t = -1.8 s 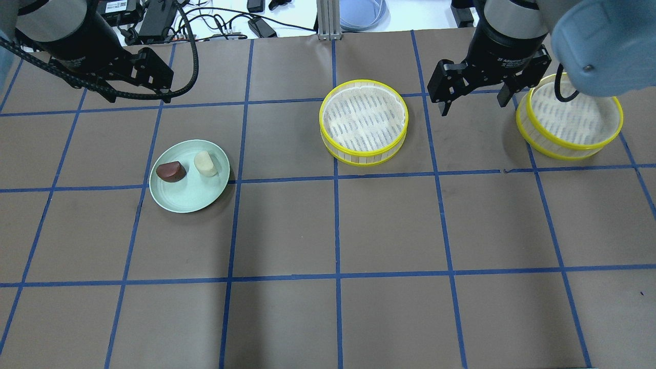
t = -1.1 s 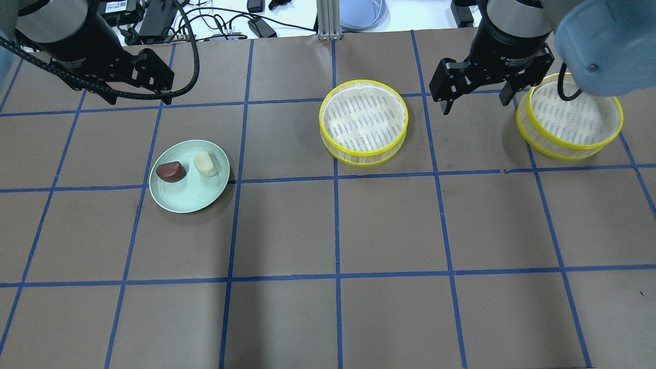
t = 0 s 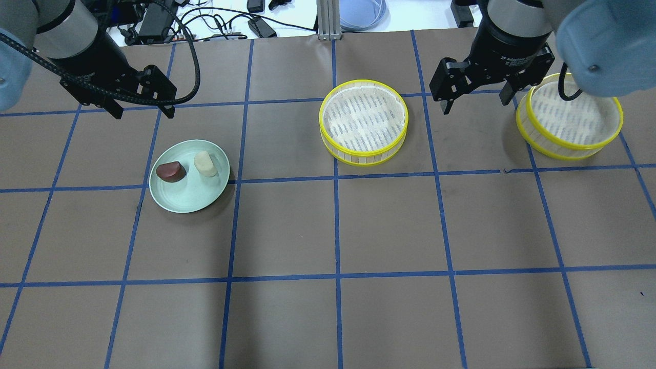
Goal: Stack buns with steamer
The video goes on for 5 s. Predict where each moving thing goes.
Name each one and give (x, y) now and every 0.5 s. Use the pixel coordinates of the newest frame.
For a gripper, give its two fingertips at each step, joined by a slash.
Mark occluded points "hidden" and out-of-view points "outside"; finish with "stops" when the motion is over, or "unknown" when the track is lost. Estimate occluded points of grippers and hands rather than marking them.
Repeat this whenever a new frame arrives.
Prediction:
white bun: (205, 163) (205, 163) (205, 163) (205, 163) (205, 163) (205, 163) (205, 163) (204, 151) (236, 117) (270, 106) (296, 112)
robot's left gripper: (125, 115)/(173, 114) (135, 123)/(179, 125) (130, 130)/(172, 131) (149, 137)/(187, 133) (174, 155)/(206, 149) (185, 166)/(212, 160) (193, 170)/(212, 165) (199, 153)/(202, 152) (227, 116)/(230, 114) (292, 95)/(294, 94) (333, 105)/(335, 104)
robot's right gripper: (446, 109)/(500, 102) (447, 109)/(500, 102) (447, 109)/(501, 102) (447, 109)/(501, 102) (447, 109)/(501, 101) (448, 109)/(501, 101) (448, 109)/(501, 101) (453, 101)/(507, 95) (512, 73)/(564, 66) (583, 65)/(627, 56) (613, 84)/(652, 77)

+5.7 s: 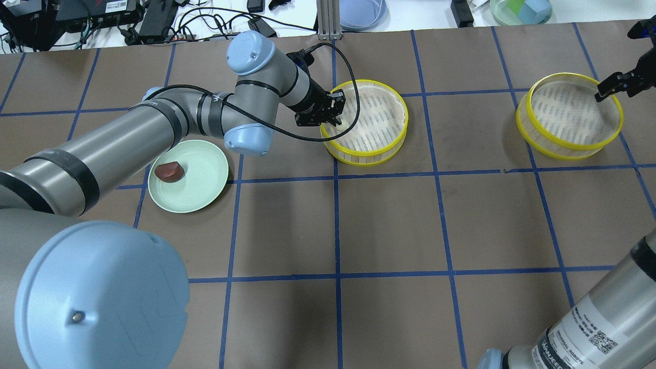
yellow-rimmed steamer tray: (570, 117) (570, 117) (570, 117) (578, 109) (519, 104) (454, 98) (389, 93) (370, 100) (363, 104) stops
robot's left gripper: (337, 122)/(339, 121) (327, 125)/(349, 109) (318, 109)/(347, 87) (254, 93)/(286, 75) (173, 115)/(210, 107) (156, 151)/(191, 147) (157, 161)/(191, 158) (159, 165)/(190, 162) (153, 166)/(187, 164) (154, 169)/(187, 167) (157, 172)/(186, 170)
robot's right gripper: (600, 97)/(631, 93) (601, 105)/(620, 103) (608, 107)/(613, 106) (619, 98)/(623, 98) (598, 81)/(602, 81) (519, 72)/(522, 72) (433, 91)/(436, 91) (416, 104)/(419, 105) (408, 108)/(411, 109) stops

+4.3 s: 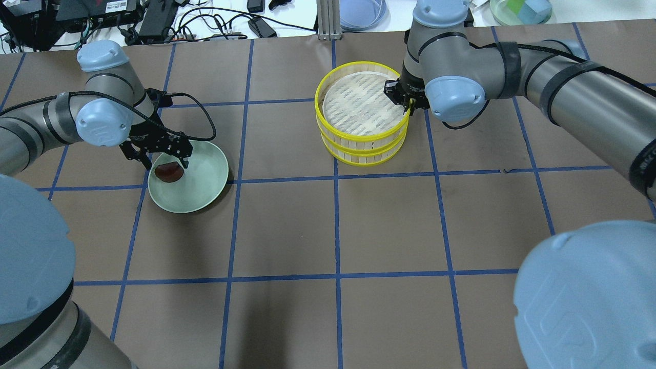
brown bun: (169, 171) (169, 171) (169, 171) (170, 168) (180, 147) (199, 123) (243, 92) (283, 81) (314, 93) (328, 100) (335, 101)
robot's left gripper: (153, 168)/(187, 166) (156, 171)/(186, 169) (159, 174)/(185, 173) (168, 172)/(175, 172) (175, 146)/(182, 145) (194, 126)/(199, 125) (237, 93)/(241, 90) (283, 79)/(287, 75) (315, 94)/(317, 89) (331, 104)/(333, 99) (331, 114)/(340, 92)
robot's right gripper: (408, 111)/(411, 112) (408, 111)/(411, 112) (410, 110)/(413, 110) (410, 111)/(414, 111) (408, 110)/(416, 111) (403, 103)/(426, 107) (419, 103)/(459, 106) (432, 115)/(490, 118) (442, 114)/(503, 110) (446, 108)/(505, 99) (443, 98)/(500, 88)

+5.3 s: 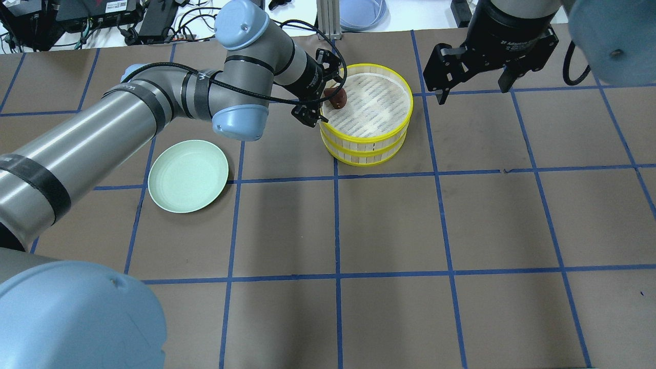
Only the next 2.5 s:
robot's left gripper: (326, 118)/(341, 82) (308, 106)/(326, 71) (239, 102)/(268, 72) (163, 106)/(204, 90) (109, 113)/(161, 107) (90, 122)/(149, 116)

